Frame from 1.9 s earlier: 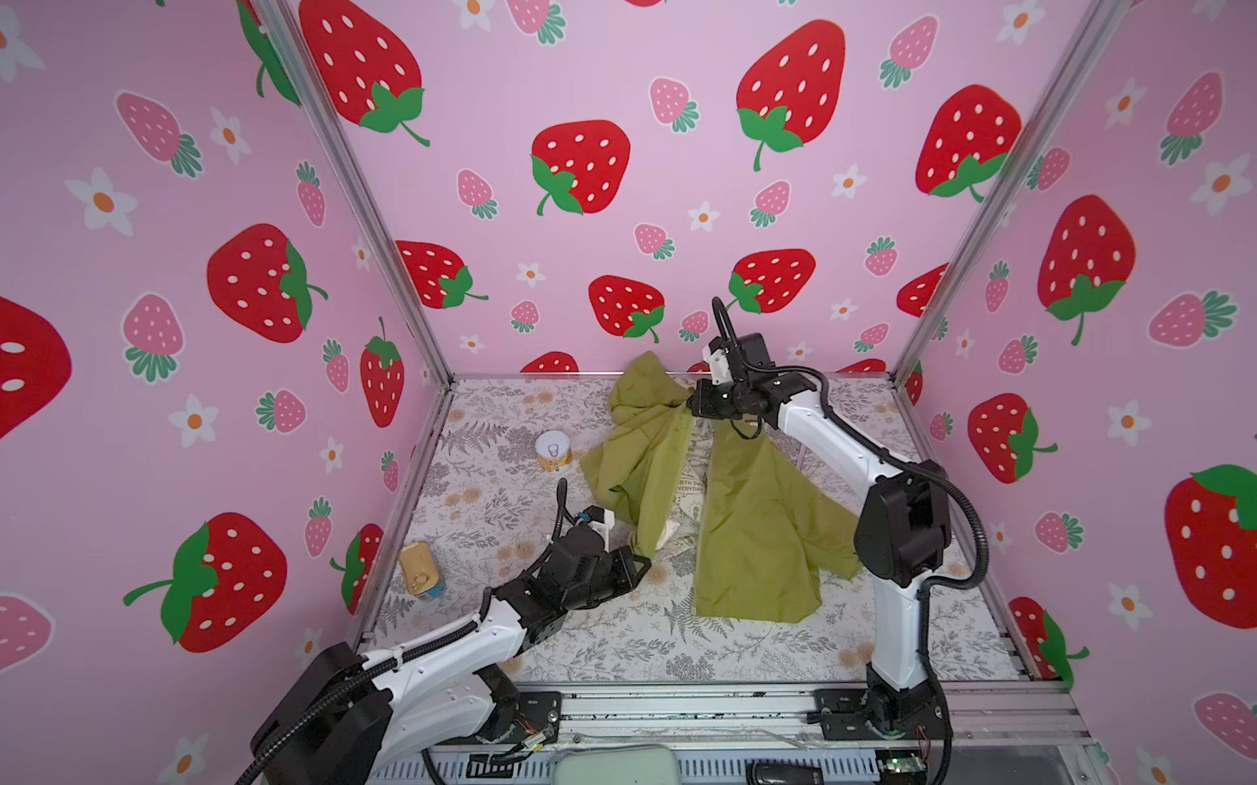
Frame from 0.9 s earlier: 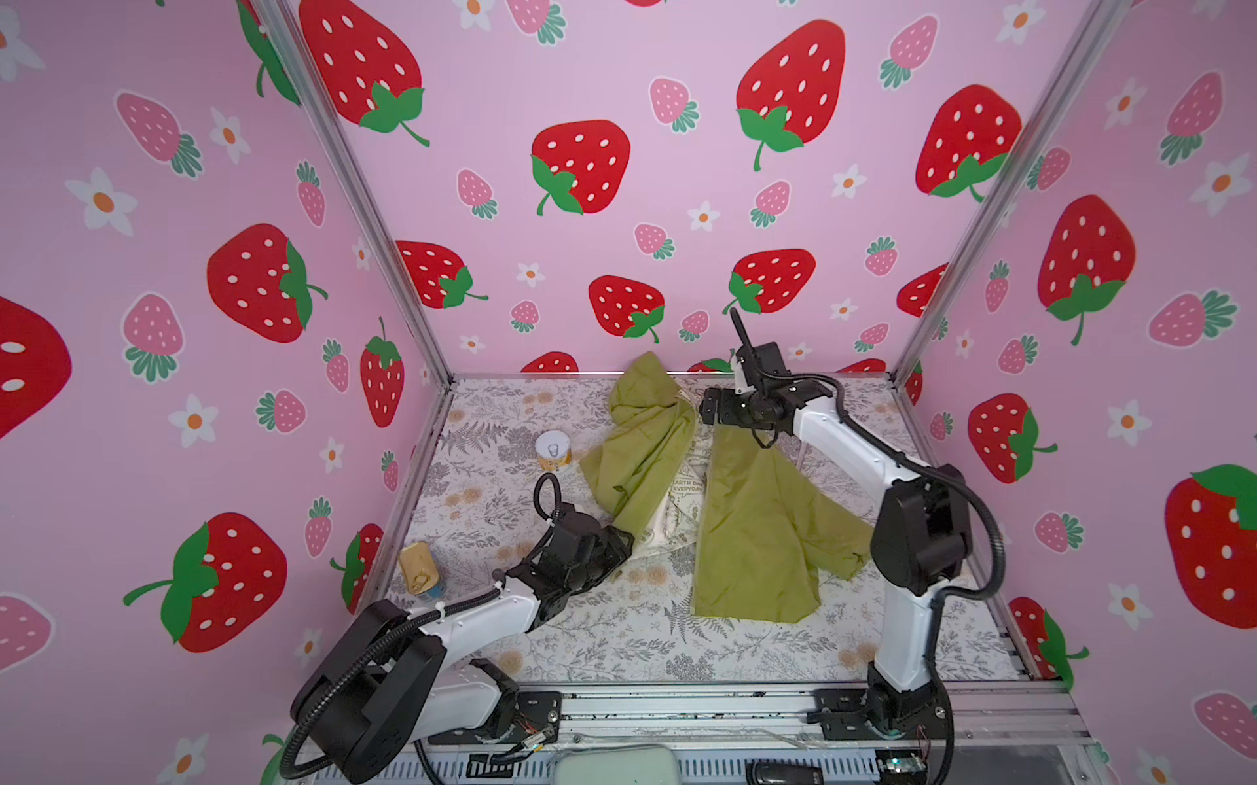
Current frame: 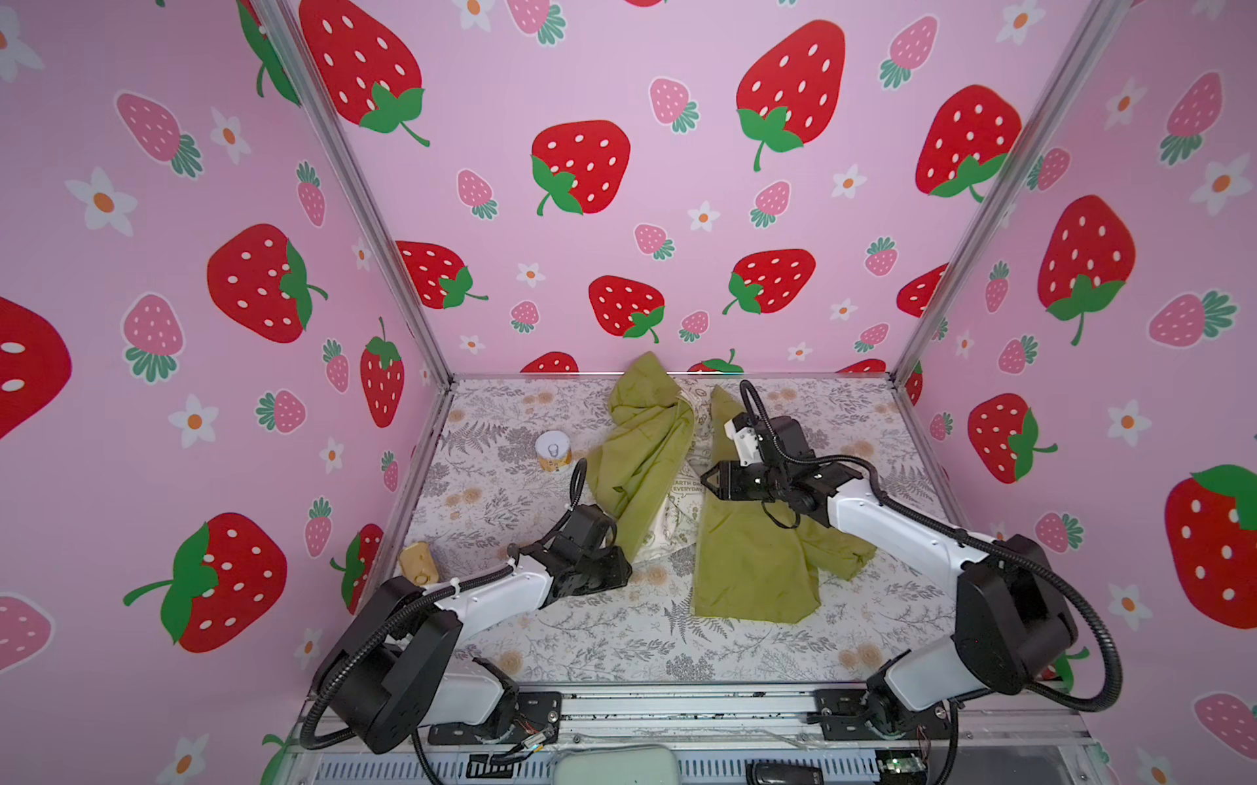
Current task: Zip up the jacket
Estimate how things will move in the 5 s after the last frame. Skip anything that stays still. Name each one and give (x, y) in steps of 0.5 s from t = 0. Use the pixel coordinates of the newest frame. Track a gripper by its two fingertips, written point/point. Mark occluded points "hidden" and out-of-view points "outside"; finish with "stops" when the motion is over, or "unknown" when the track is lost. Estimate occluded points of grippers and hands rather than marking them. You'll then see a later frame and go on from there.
robot's left gripper: (615, 574)/(631, 571) (621, 574)/(626, 574) (642, 563)/(643, 563) (678, 509)/(679, 509) (682, 500)/(682, 500) (678, 489)/(678, 489) (695, 479)/(695, 479) stops
robot's right gripper: (701, 479)/(715, 481) (710, 488)/(718, 489) (713, 476)/(725, 478) (708, 495)/(719, 505) (725, 464)/(748, 479) (729, 473)/(748, 484) (706, 491)/(712, 503) (698, 482)/(698, 494) (693, 482)/(690, 500) (701, 486)/(701, 497) (708, 485)/(710, 488)

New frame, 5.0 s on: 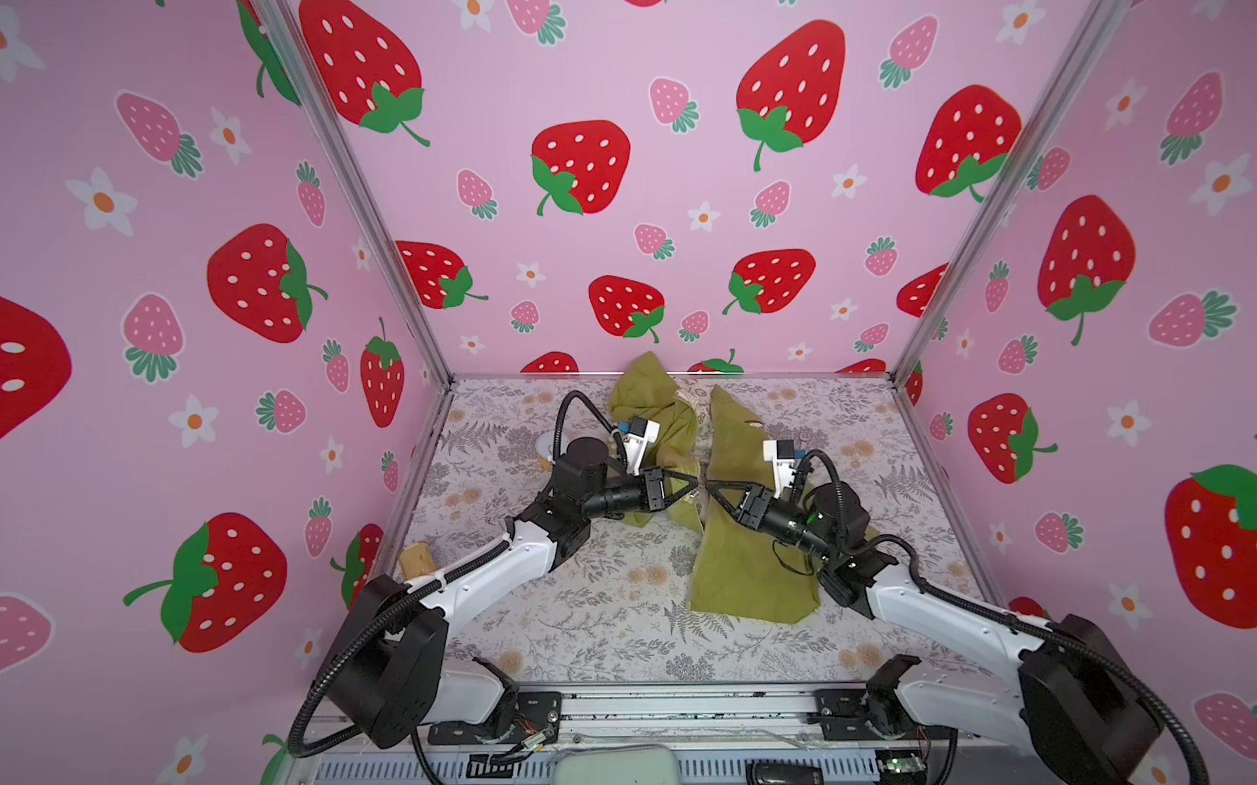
robot's right gripper: (708, 485)/(710, 488) (698, 484)/(700, 486) (694, 487)/(695, 488) (691, 486)/(692, 486) (683, 492)/(683, 492) (697, 480)/(700, 480) (702, 466)/(705, 475) (692, 461)/(691, 474) (688, 456)/(688, 456) stops

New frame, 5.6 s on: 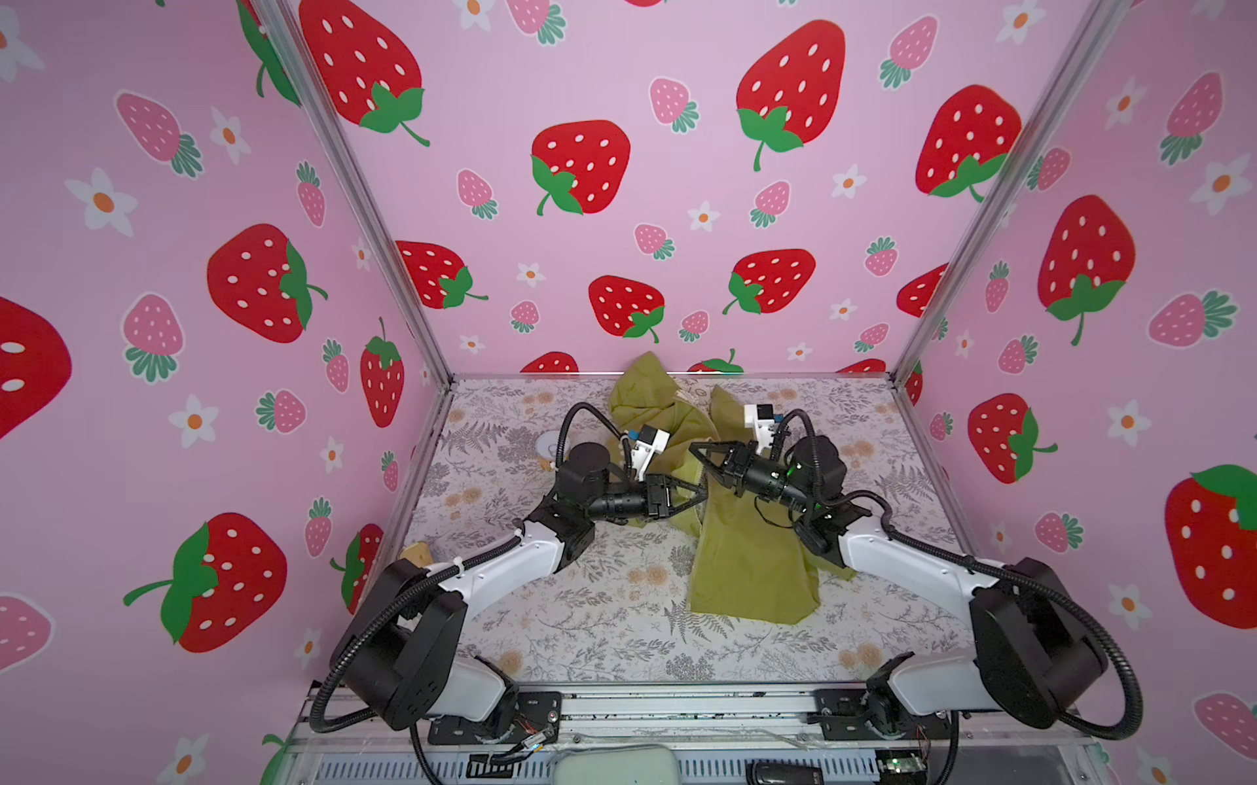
robot's right gripper: (690, 449)/(690, 449) (691, 452)/(691, 452) (692, 453)/(692, 454) (692, 453)/(692, 454) (691, 454)/(691, 455) (691, 454)/(691, 455) (723, 468)/(730, 479) (769, 551)/(787, 567) (784, 585)/(808, 604) (773, 608)/(797, 627) (770, 603)/(773, 606)

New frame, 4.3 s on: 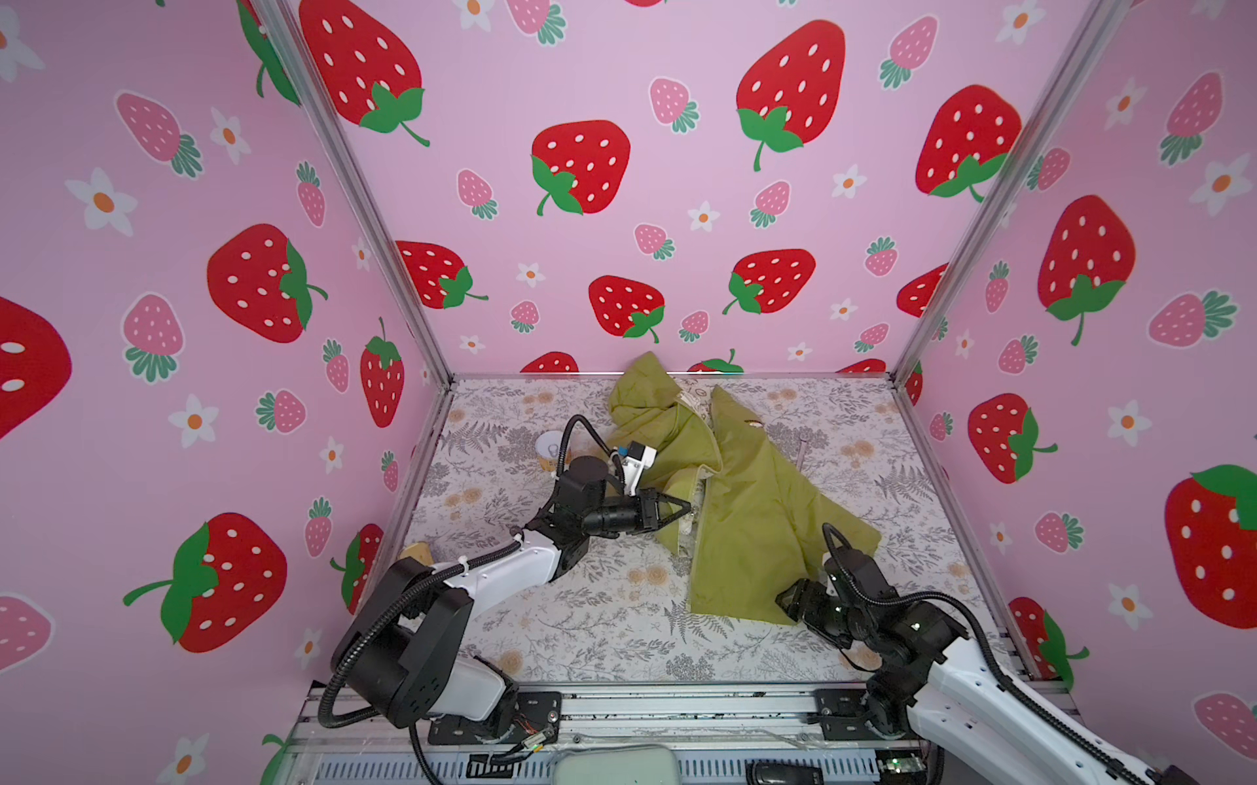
olive green jacket: (725, 497) (725, 497) (721, 488) (718, 480) (715, 471) (715, 475) stops
robot's left gripper: (688, 507)/(689, 507) (689, 505)/(689, 505) (678, 528)/(679, 527) (677, 539)/(678, 539) (684, 539)/(684, 539) (688, 532)/(689, 532) stops
robot's right gripper: (779, 599)/(803, 618) (768, 606)/(784, 620) (758, 545)/(758, 545) (775, 489)/(775, 489) (760, 457)/(760, 457) (763, 503)/(775, 517) (769, 528)/(790, 546) (764, 553)/(787, 567) (748, 574)/(773, 583) (742, 579)/(758, 584) (743, 589)/(750, 591)

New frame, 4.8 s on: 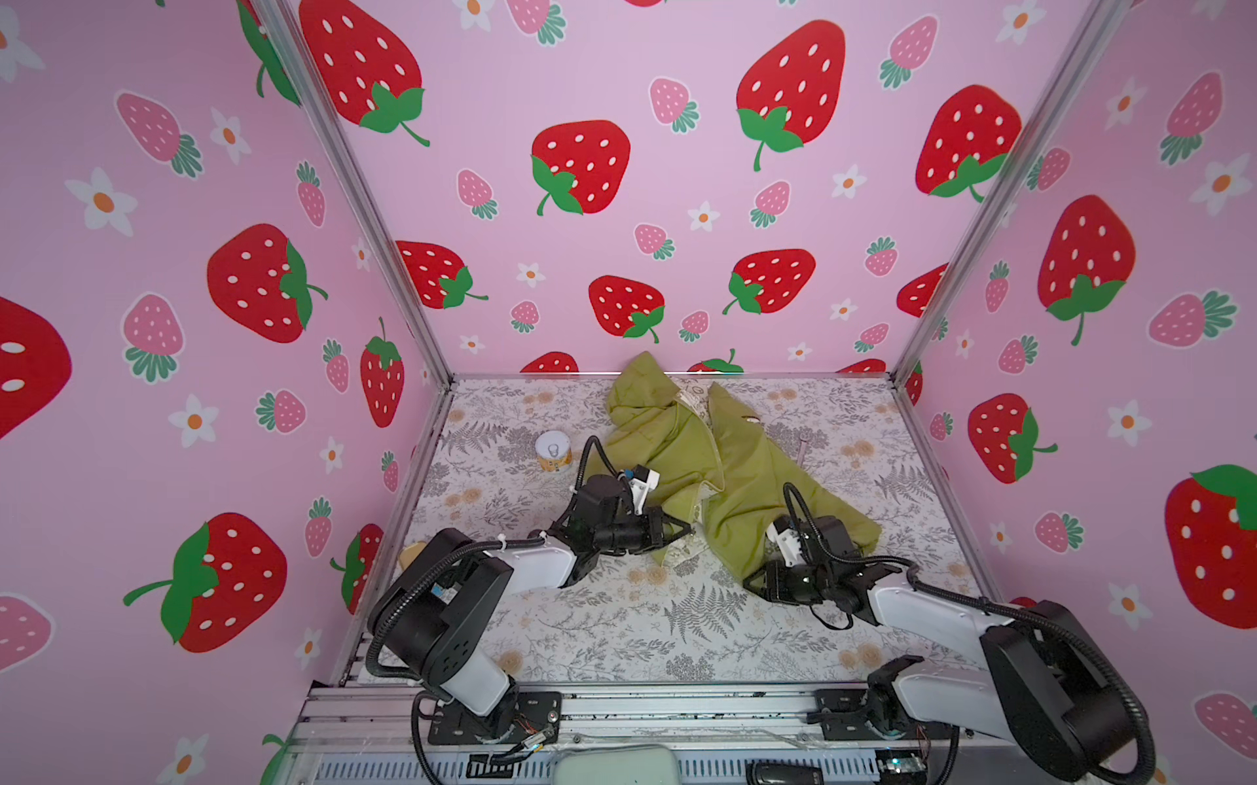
robot's left gripper: (689, 529)/(689, 529) (689, 529)/(689, 529) (689, 529)/(689, 529) (689, 529)/(689, 529) (689, 529)/(690, 529) (689, 529)/(690, 529) (689, 529)/(690, 529) (689, 529)/(690, 529) (691, 528)/(691, 528) (688, 481)/(688, 480) (684, 469)/(684, 469)
robot's right gripper: (743, 585)/(752, 588) (741, 590)/(746, 592) (739, 589)/(745, 591) (737, 583)/(747, 586) (733, 577)/(751, 582) (742, 581)/(756, 585) (745, 586)/(752, 588) (746, 588)/(750, 589) (745, 584)/(745, 584) (748, 509)/(748, 509) (768, 480)/(768, 480)

